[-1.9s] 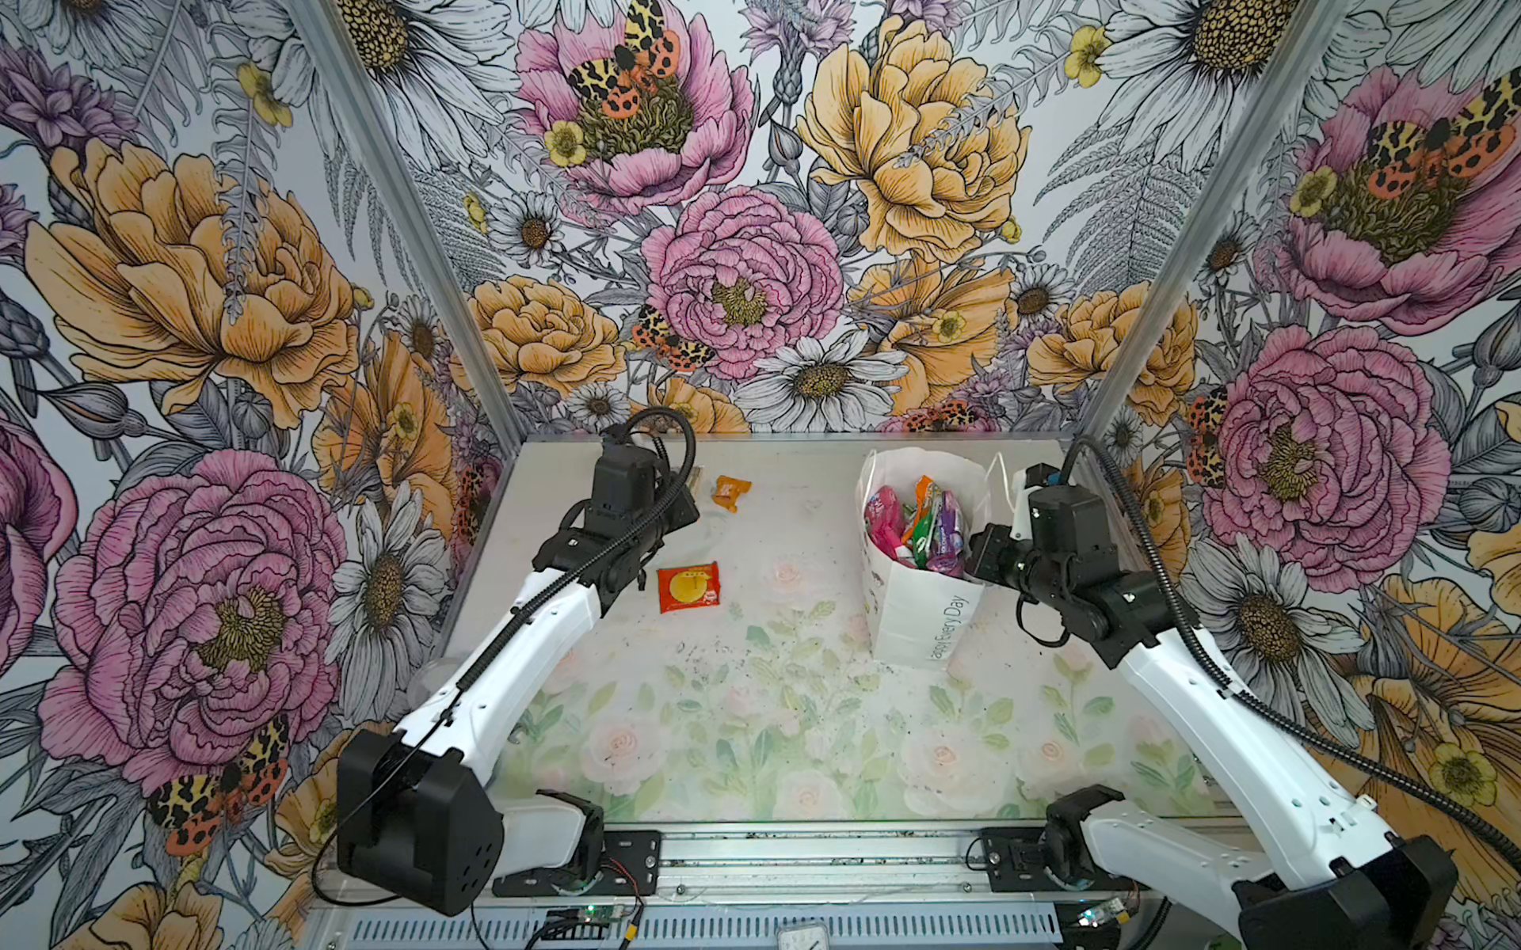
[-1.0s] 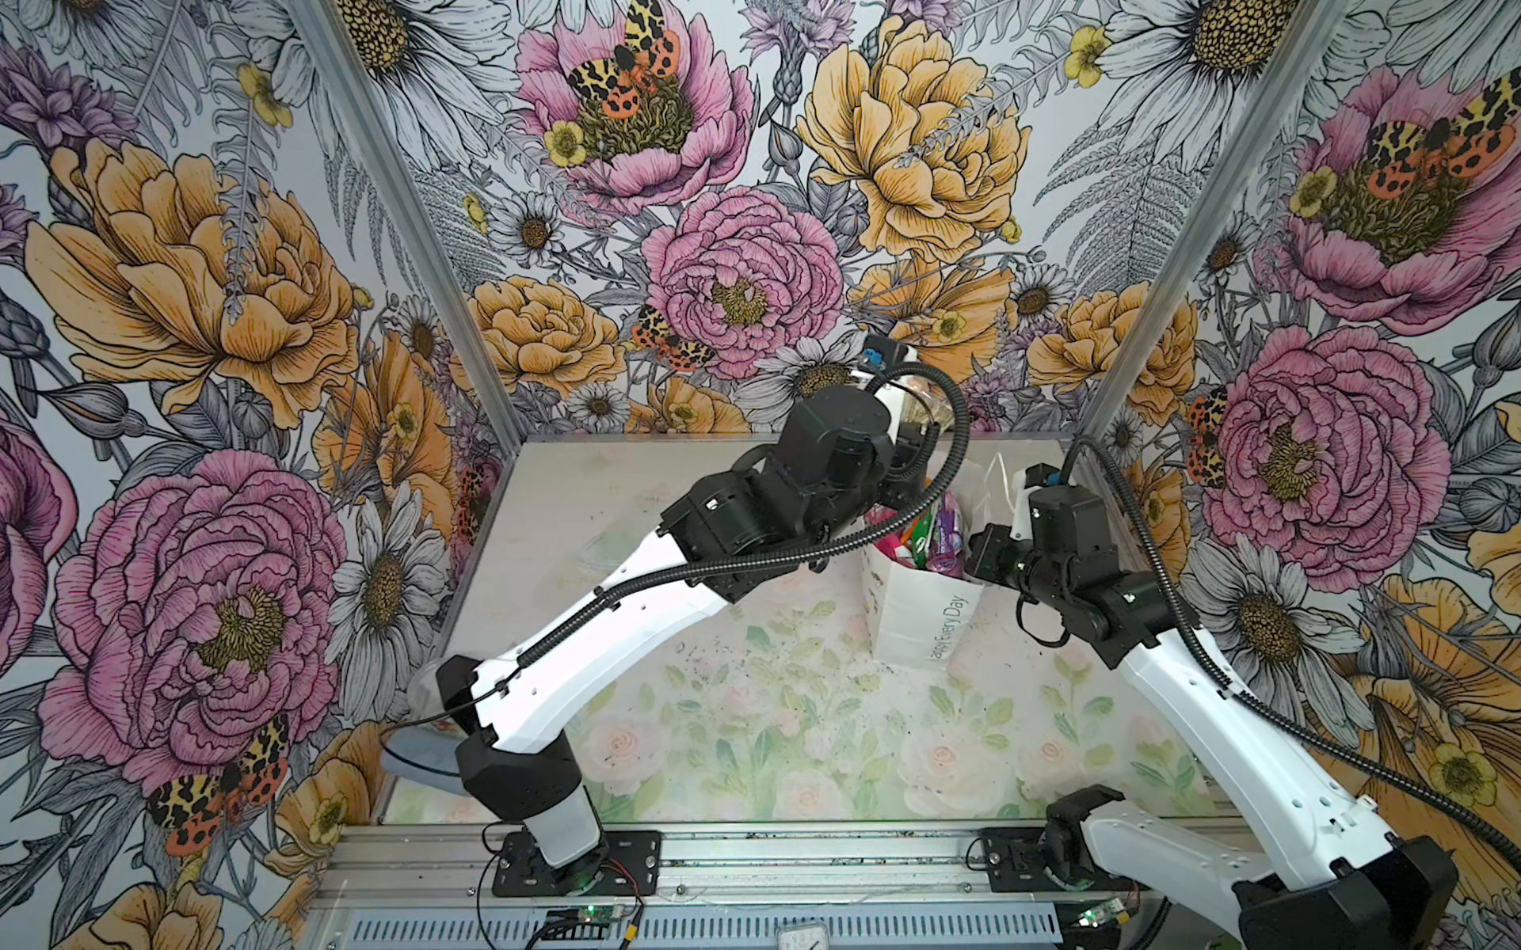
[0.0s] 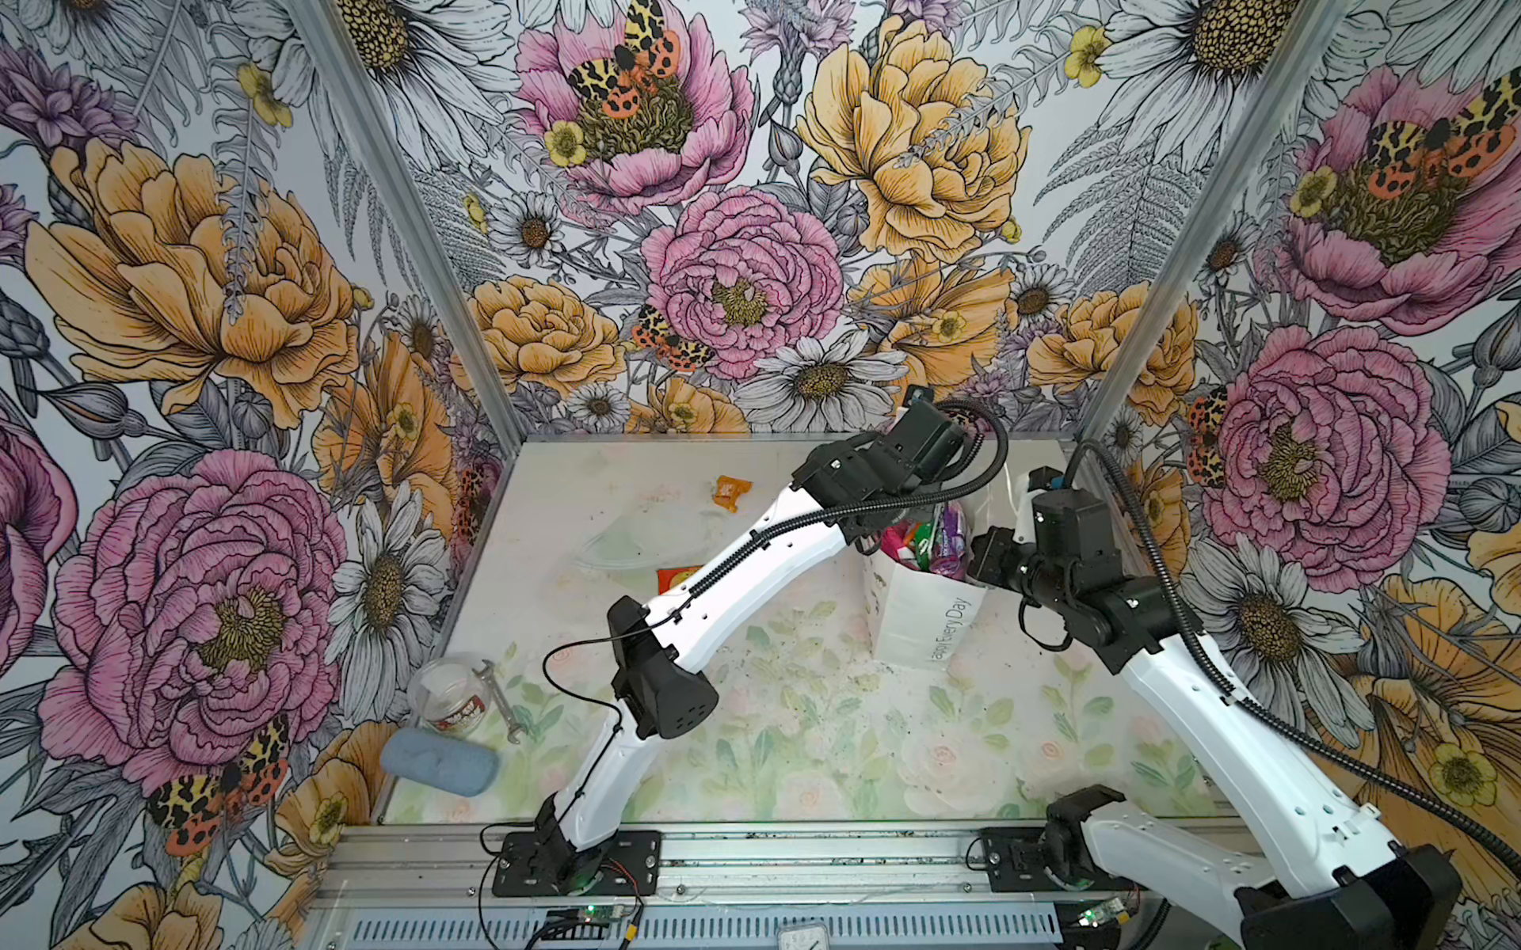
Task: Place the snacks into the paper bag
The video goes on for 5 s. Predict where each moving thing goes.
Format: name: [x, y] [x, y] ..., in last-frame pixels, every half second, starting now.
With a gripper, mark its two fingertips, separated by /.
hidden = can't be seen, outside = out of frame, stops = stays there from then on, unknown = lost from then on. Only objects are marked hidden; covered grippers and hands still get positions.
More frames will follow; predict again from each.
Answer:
left gripper: [917, 508]/[924, 513] [910, 512]/[917, 517] [906, 511]/[917, 518] [907, 503]/[925, 512] [881, 501]/[915, 514] [912, 492]/[946, 510] [939, 473]/[967, 494] [879, 439]/[901, 462] [688, 439]/[714, 469] [660, 481]/[688, 502] [716, 491]/[749, 492]

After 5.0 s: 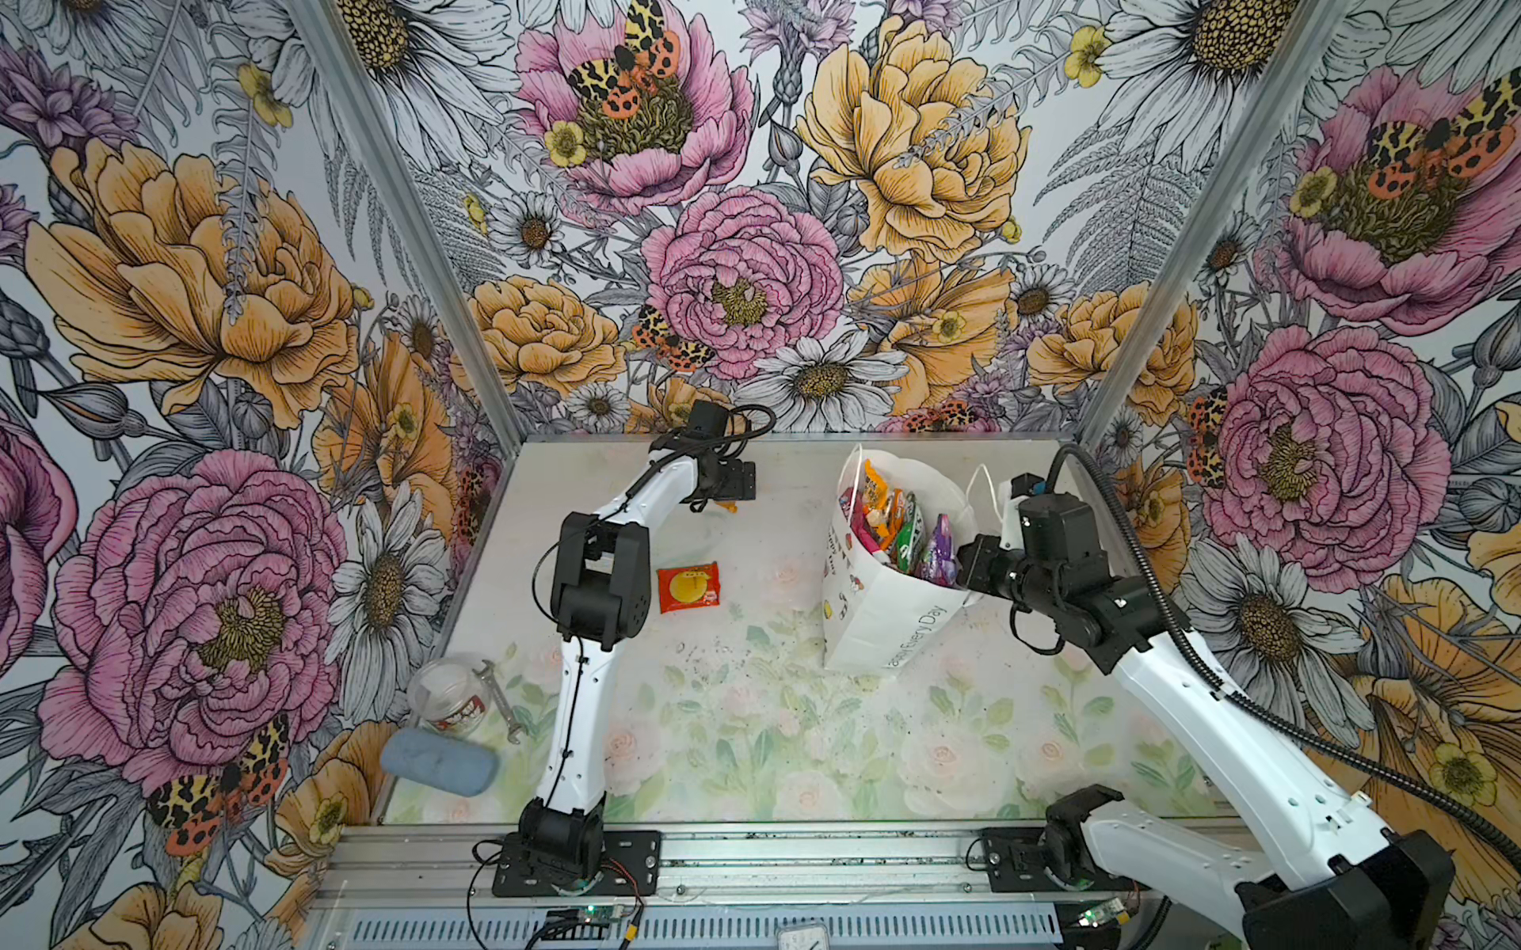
pale yellow snack packet: [898, 513] [898, 513] [898, 513] [898, 513] [877, 520] [865, 520] [865, 520] hidden hidden hidden hidden
small orange snack packet: [730, 492] [730, 492] [730, 492] [725, 492] [713, 468] [777, 411] [862, 448] [877, 494] hidden hidden hidden
left gripper: [720, 492]/[753, 492] [724, 497]/[741, 497] [725, 499]/[734, 499] [720, 499]/[730, 499] [706, 477]/[715, 480] [768, 425]/[777, 427] [851, 465]/[861, 467] [861, 517]/[870, 520] [852, 544]/[864, 547] [847, 538]/[869, 544] [842, 506]/[867, 522]
right gripper: [955, 558]/[958, 568] [955, 556]/[958, 566] [955, 556]/[958, 565] [955, 553]/[958, 563] [941, 549]/[943, 558] [929, 544]/[932, 553] stops

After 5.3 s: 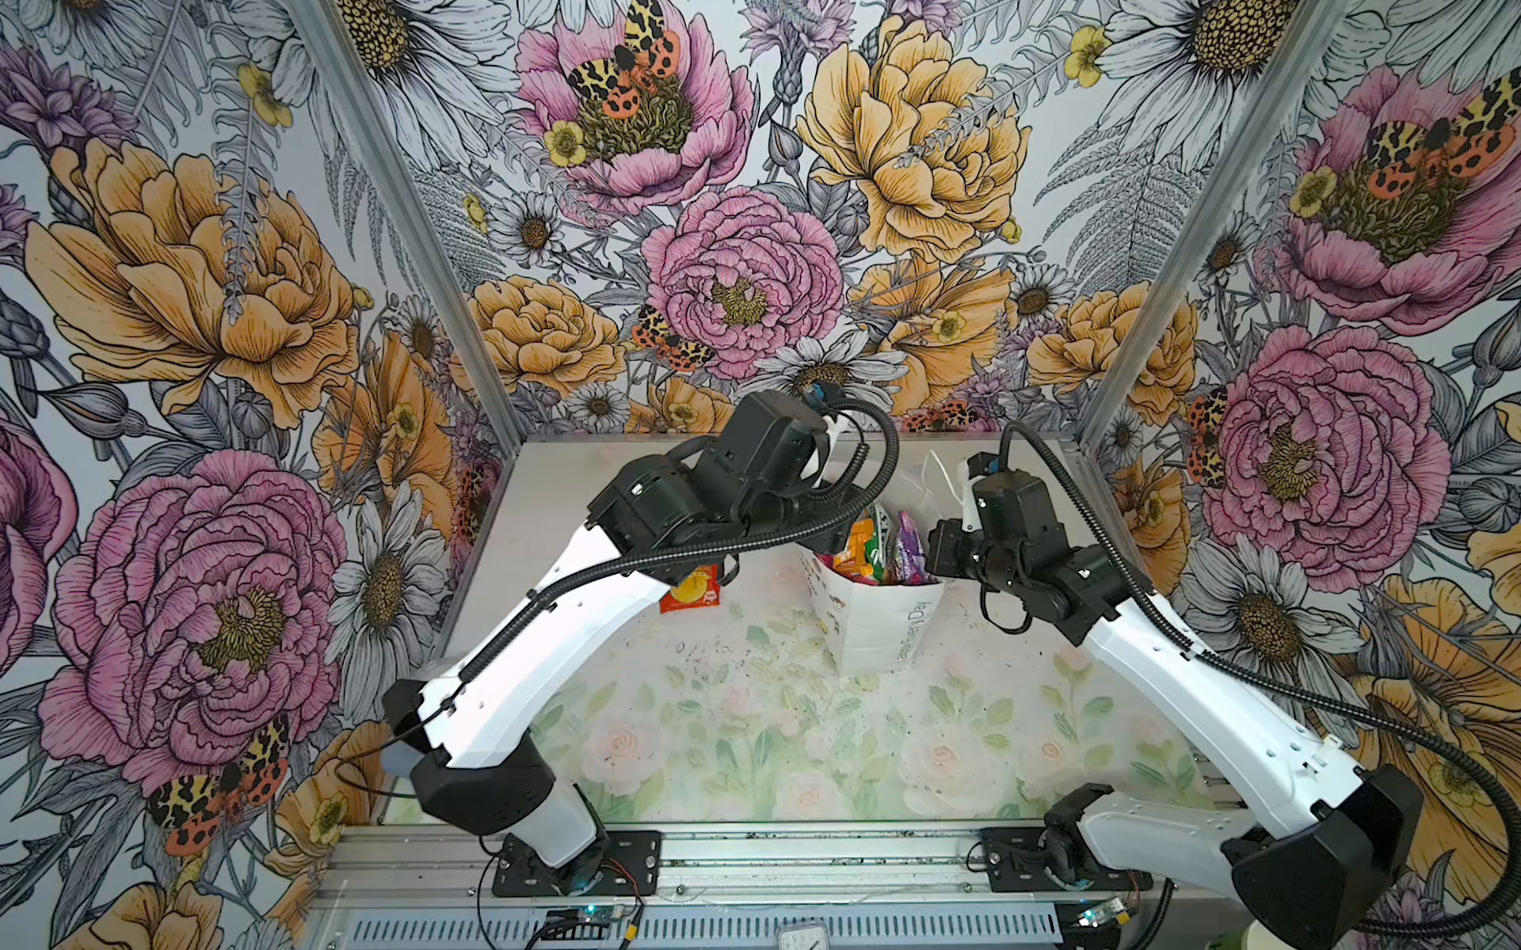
red and yellow snack packet: [689, 587] [689, 587] [689, 587] [689, 587] [691, 584] [688, 577] [680, 561] [679, 494] [742, 396] hidden hidden
left gripper: [839, 487]/[865, 508] [686, 485]/[712, 513] [635, 516]/[660, 542] [653, 554]/[674, 578] [668, 574]/[680, 589] [673, 576]/[680, 584] [671, 563]/[678, 570] [672, 502]/[679, 509] [728, 409]/[735, 416] [796, 425]/[804, 431] [865, 469]/[874, 475]

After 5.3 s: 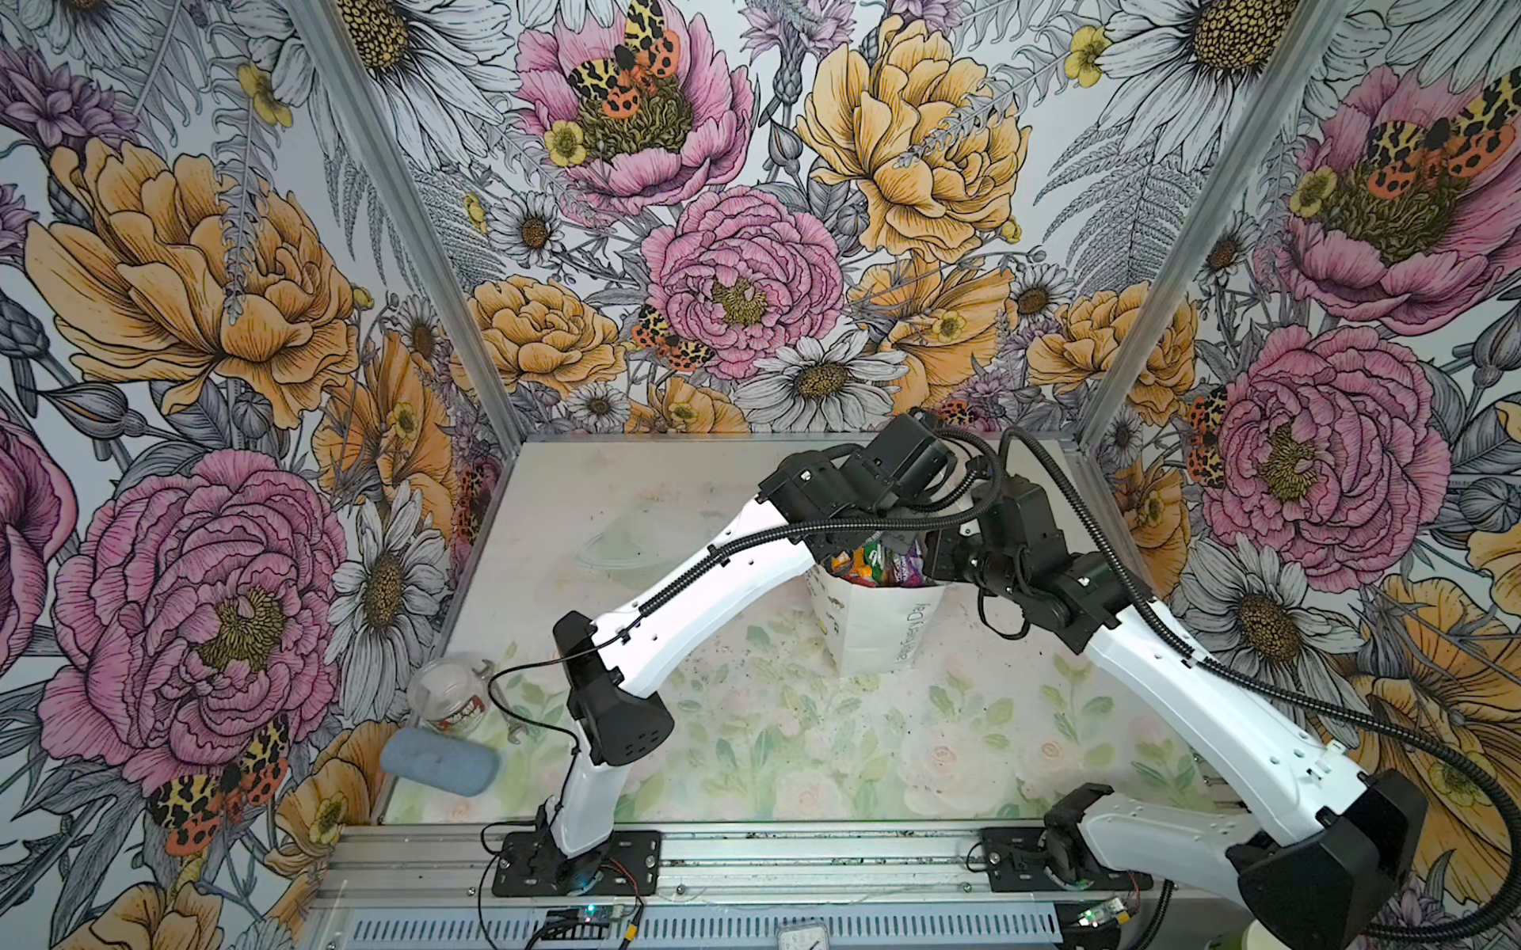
white paper bag: [870, 565] [870, 565] [870, 565] [869, 565] [868, 564] [867, 563] [862, 559] [851, 554] [824, 549] [822, 549] [811, 541]
small orange snack packet: [851, 549] [849, 556] [848, 558] [848, 554] [847, 547] [846, 541] [842, 532] [831, 524] [800, 521] stops
red and yellow snack packet: hidden hidden hidden hidden hidden [886, 517] [881, 507] [869, 496] [838, 488] stops
left gripper: [910, 499]/[920, 503] [887, 524]/[897, 528] [875, 528]/[895, 536] [825, 520]/[851, 534] [755, 510]/[781, 529] [704, 509]/[730, 533] [748, 515]/[772, 540] [772, 517]/[798, 540] [745, 503]/[778, 518] [752, 491]/[777, 507] [762, 496]/[773, 505]
right gripper: [927, 549]/[929, 558] [927, 549]/[929, 558] [928, 549]/[931, 558] [927, 547]/[930, 557] [924, 545]/[927, 555] [921, 544]/[924, 553] [908, 538]/[910, 548] [890, 533]/[892, 542] [857, 526]/[860, 535] stops

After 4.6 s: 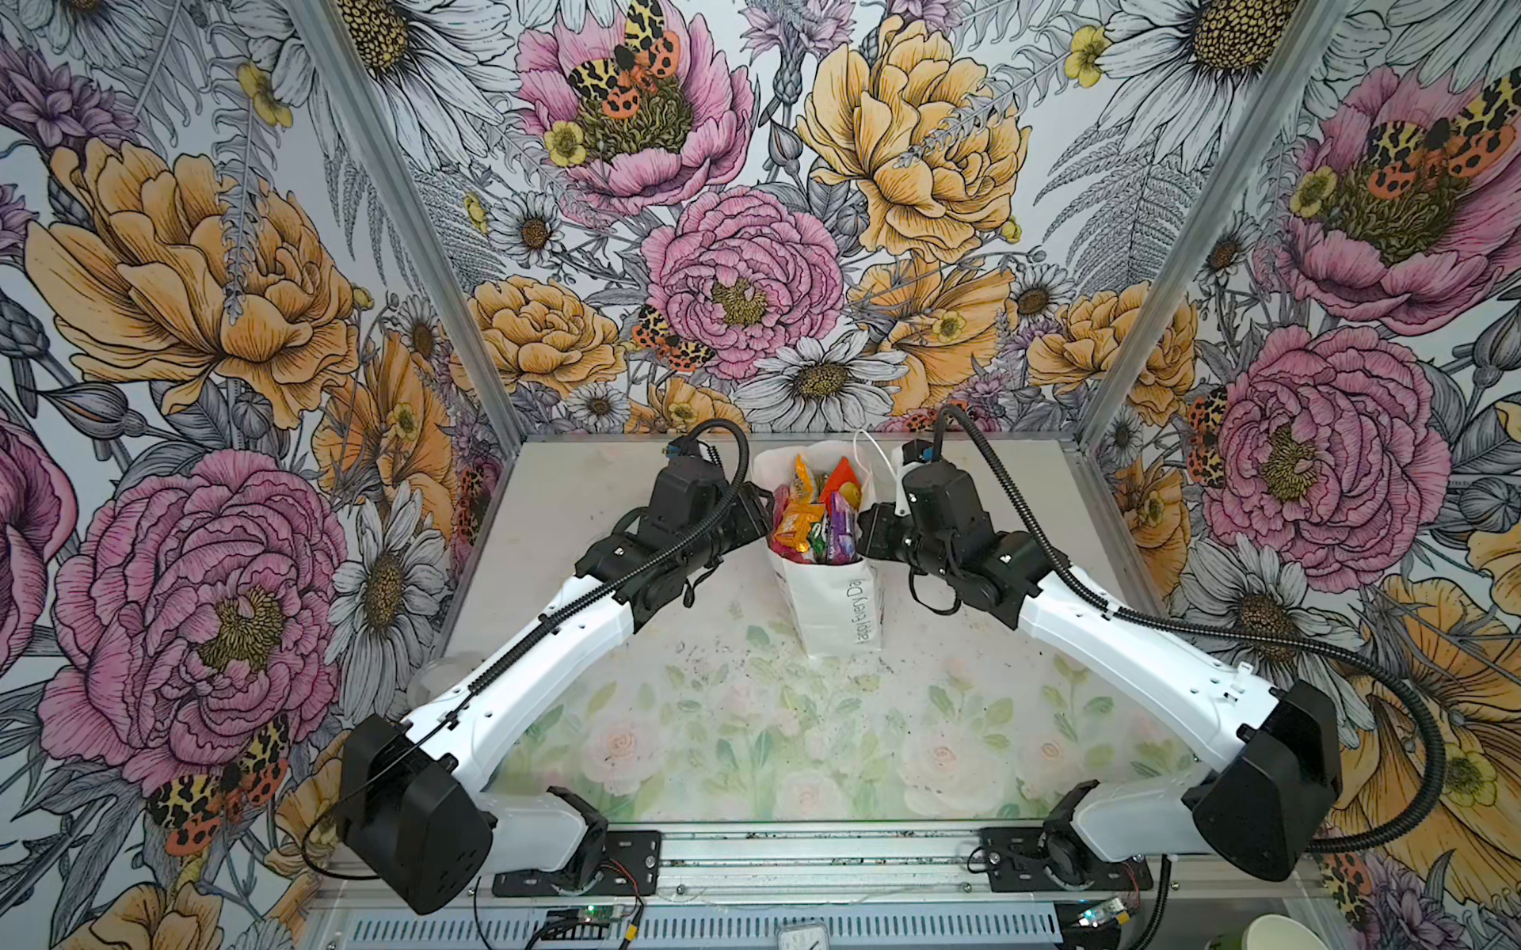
white paper bag: [822, 549] [809, 539] [791, 527] stops
small orange snack packet: [801, 520] [793, 510] [782, 496] [759, 499] [757, 496] [767, 493] stops
red and yellow snack packet: [839, 487] [829, 479] [818, 470] [791, 470] [788, 469] [796, 468] stops
left gripper: [753, 489]/[777, 506] [760, 496]/[771, 504] [751, 492]/[758, 496] [726, 501]/[733, 506] [717, 485]/[731, 497] [712, 464]/[736, 486] [718, 460]/[746, 482] [730, 467]/[758, 482] [666, 489]/[693, 528] [575, 551]/[644, 558] [543, 574]/[631, 555]
right gripper: [858, 527]/[860, 537] [847, 518]/[850, 527] [834, 506]/[837, 515] [810, 496]/[813, 511] [799, 474]/[804, 500] [807, 462]/[812, 494] [819, 460]/[825, 494] [827, 462]/[833, 497] [905, 477]/[908, 519] [960, 535]/[1019, 555] [964, 559]/[1059, 559]

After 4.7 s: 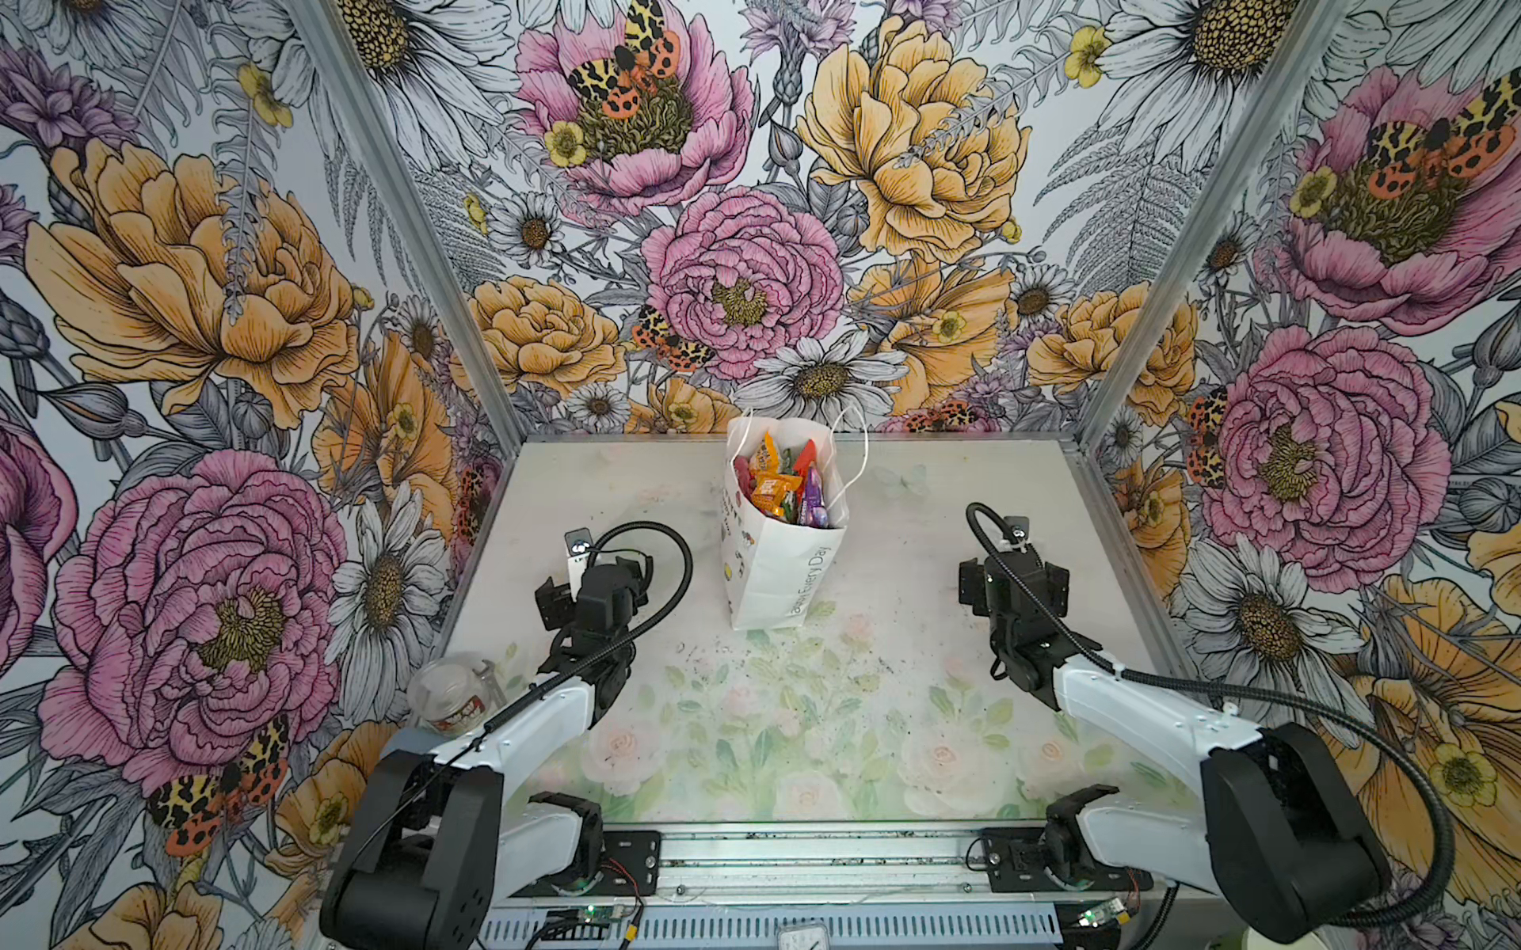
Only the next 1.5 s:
right gripper: [962, 568]/[1062, 570] [971, 558]/[1064, 559] [996, 565]/[1091, 572] [996, 565]/[1091, 572]

